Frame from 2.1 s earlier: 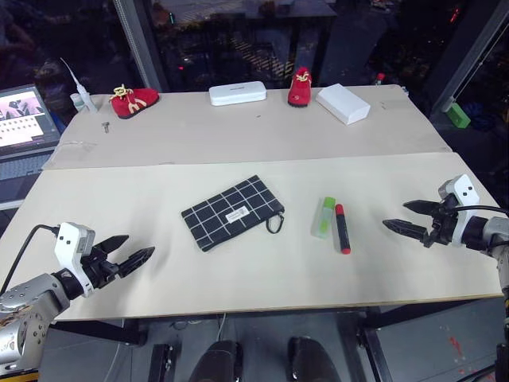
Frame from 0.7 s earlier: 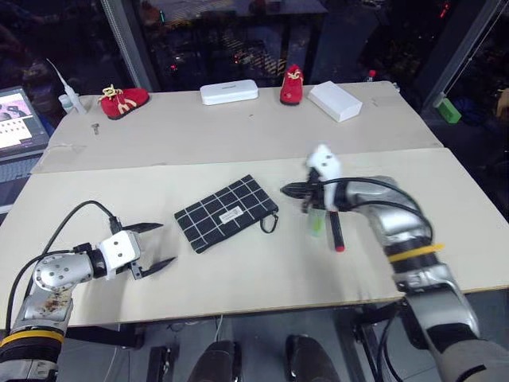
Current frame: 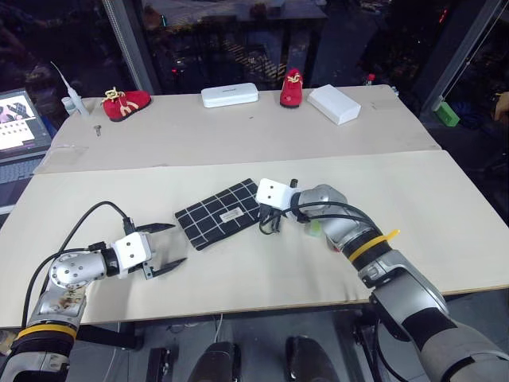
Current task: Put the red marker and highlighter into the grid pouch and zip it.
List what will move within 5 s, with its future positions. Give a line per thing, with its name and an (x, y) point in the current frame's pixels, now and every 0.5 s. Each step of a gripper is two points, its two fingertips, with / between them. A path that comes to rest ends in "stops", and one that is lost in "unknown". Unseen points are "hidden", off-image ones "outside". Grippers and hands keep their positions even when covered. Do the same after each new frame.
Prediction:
black grid pouch: (227, 213) (227, 213) (227, 213) (228, 209) (229, 201) (230, 195) (227, 193) (230, 193) (237, 193) (242, 194) (244, 194)
left gripper: (176, 225)/(188, 258) (196, 217)/(209, 250) (208, 215)/(221, 243) (220, 225)/(223, 230) (222, 219)/(225, 222) (220, 211)/(223, 215) (218, 209)/(221, 213) (220, 210)/(224, 214) (227, 210)/(231, 214) (233, 210)/(236, 214) (235, 211)/(238, 214)
right gripper: (261, 213)/(259, 216) (260, 214)/(258, 218) (260, 214)/(258, 218) (268, 181)/(261, 190) (279, 146)/(264, 162) (285, 178)/(268, 191) (278, 190)/(265, 200) (257, 198)/(254, 201) (233, 218)/(230, 222) (245, 221)/(239, 227) (294, 201)/(283, 215)

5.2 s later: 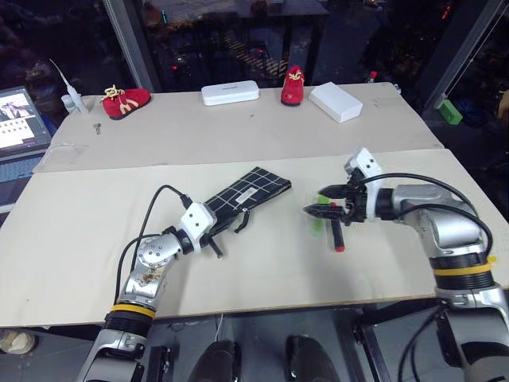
black grid pouch: (245, 194) (245, 195) (245, 195) (245, 195) (250, 197) (254, 197) (254, 197) (254, 198) (254, 199) (253, 201) (255, 196)
red and black marker: (337, 228) (340, 228) (347, 228) (362, 209) (328, 198) (310, 198) (309, 198) (304, 193) (279, 196) hidden hidden
right gripper: (317, 192)/(303, 209) (352, 211)/(330, 222) (347, 222)/(337, 227) (359, 208)/(354, 211) (325, 197)/(323, 201) (307, 196)/(306, 201) (304, 195)/(303, 200) (297, 191)/(297, 196) (271, 194)/(272, 200) (267, 190)/(263, 206) (325, 167)/(310, 189)

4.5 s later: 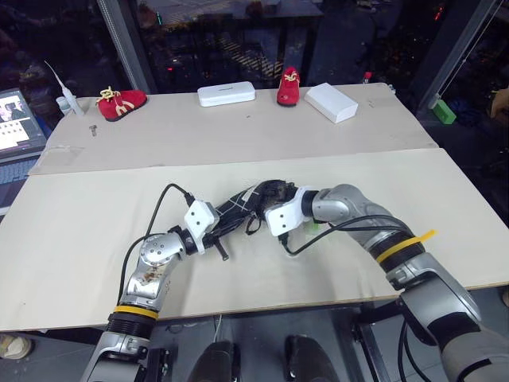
black grid pouch: (253, 201) (255, 196) (256, 195) (256, 195) (256, 196) (258, 196) (259, 197) (259, 195) (262, 196) stops
green highlighter: (313, 215) (315, 216) (318, 216) (321, 216) (325, 159) (306, 178) (279, 197) (269, 197) hidden hidden hidden
right gripper: (262, 192)/(259, 207) (326, 166)/(310, 188) (317, 183)/(309, 203) (321, 210)/(313, 215) (323, 155)/(319, 162) (303, 174)/(302, 181) (272, 193)/(273, 201) (274, 180)/(267, 203) (289, 195)/(276, 221) (279, 211)/(261, 228) (261, 208)/(251, 215)

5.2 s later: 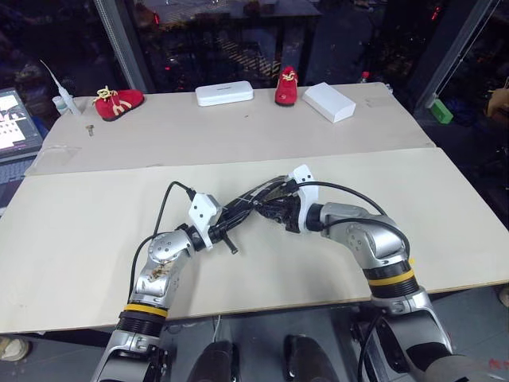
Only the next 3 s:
black grid pouch: (263, 197) (266, 197) (267, 201) (270, 205) (278, 218) (277, 228) (277, 228)
left gripper: (248, 207)/(251, 211) (250, 208)/(253, 212) (252, 212)/(255, 216) (256, 217)/(258, 221) (261, 228)/(262, 235) (260, 234)/(255, 232) (257, 228)/(246, 208)
right gripper: (258, 205)/(254, 208) (306, 203)/(302, 205) (339, 196)/(331, 203) (358, 195)/(346, 207) (364, 204)/(349, 218) stops

